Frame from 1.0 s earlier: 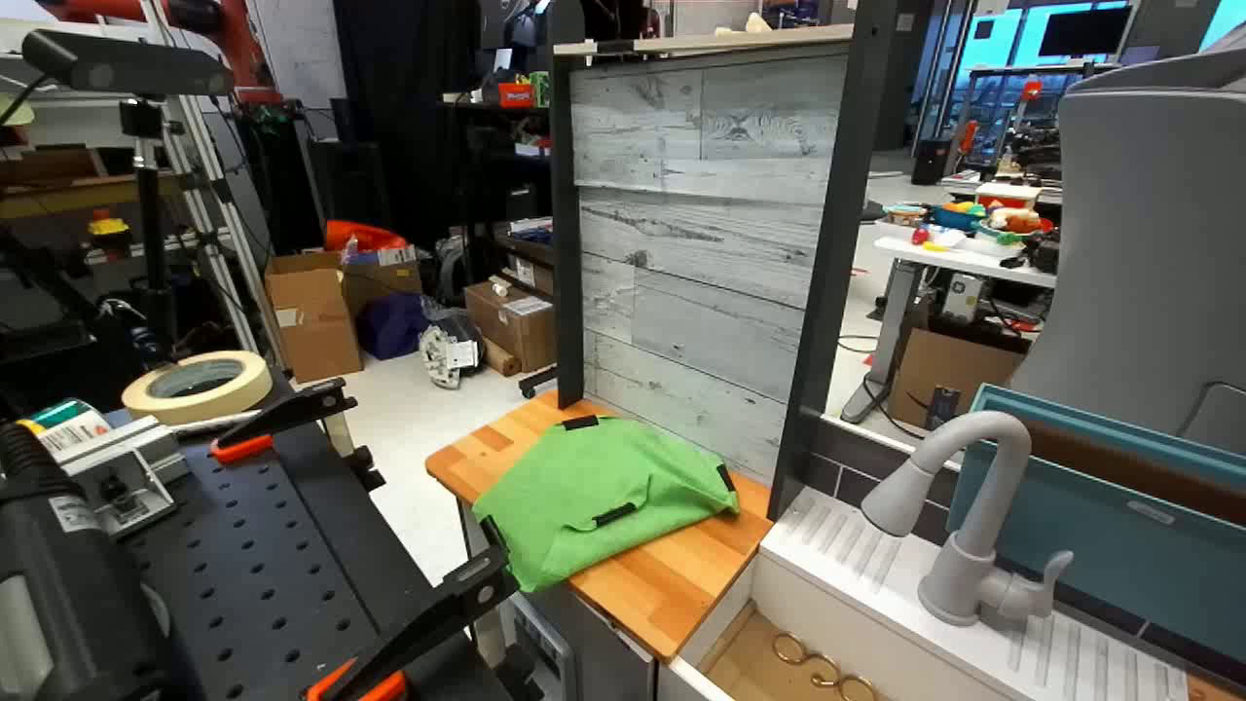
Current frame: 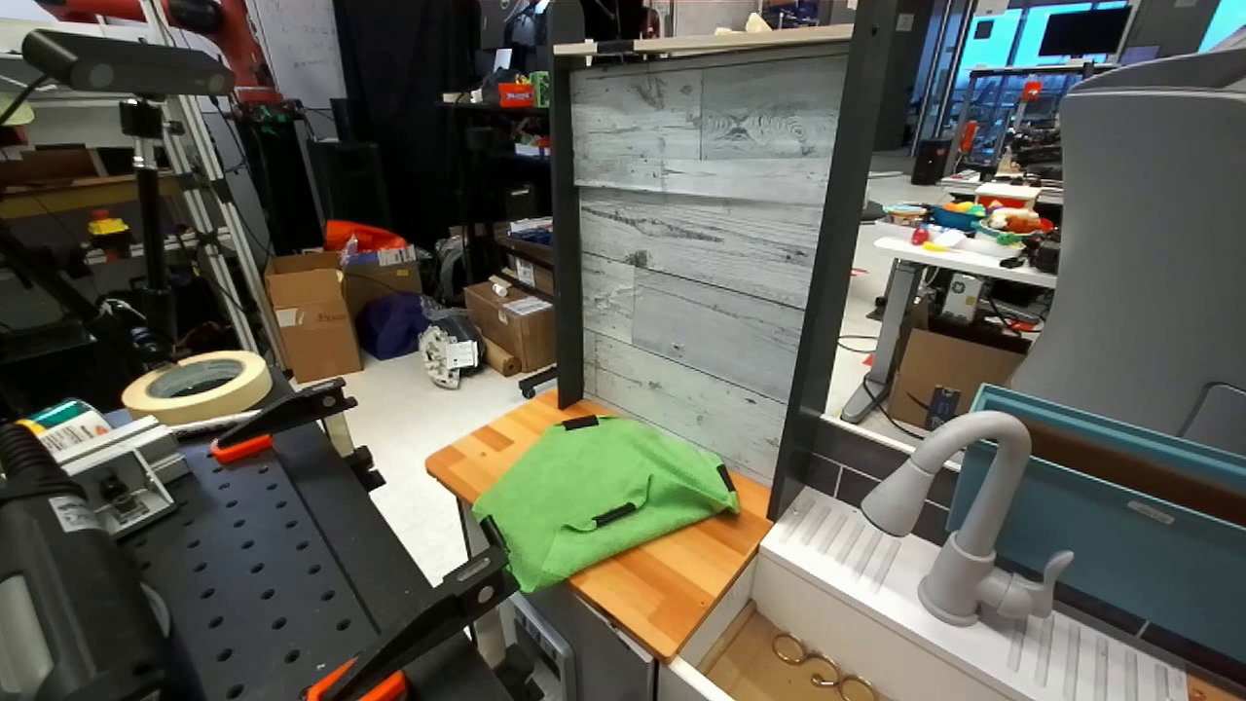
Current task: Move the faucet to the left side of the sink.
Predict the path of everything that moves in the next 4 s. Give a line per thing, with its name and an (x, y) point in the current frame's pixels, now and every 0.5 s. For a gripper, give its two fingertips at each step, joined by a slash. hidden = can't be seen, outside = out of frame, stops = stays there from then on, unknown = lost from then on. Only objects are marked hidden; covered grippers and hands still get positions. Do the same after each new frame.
gripper: outside (723, 2)/(630, 12) (967, 224)/(842, 196) (1050, 405)/(923, 348) (993, 489)/(898, 426) (954, 492)/(922, 465) (928, 478)/(913, 459) (909, 455)/(903, 438) (905, 442)/(904, 424)

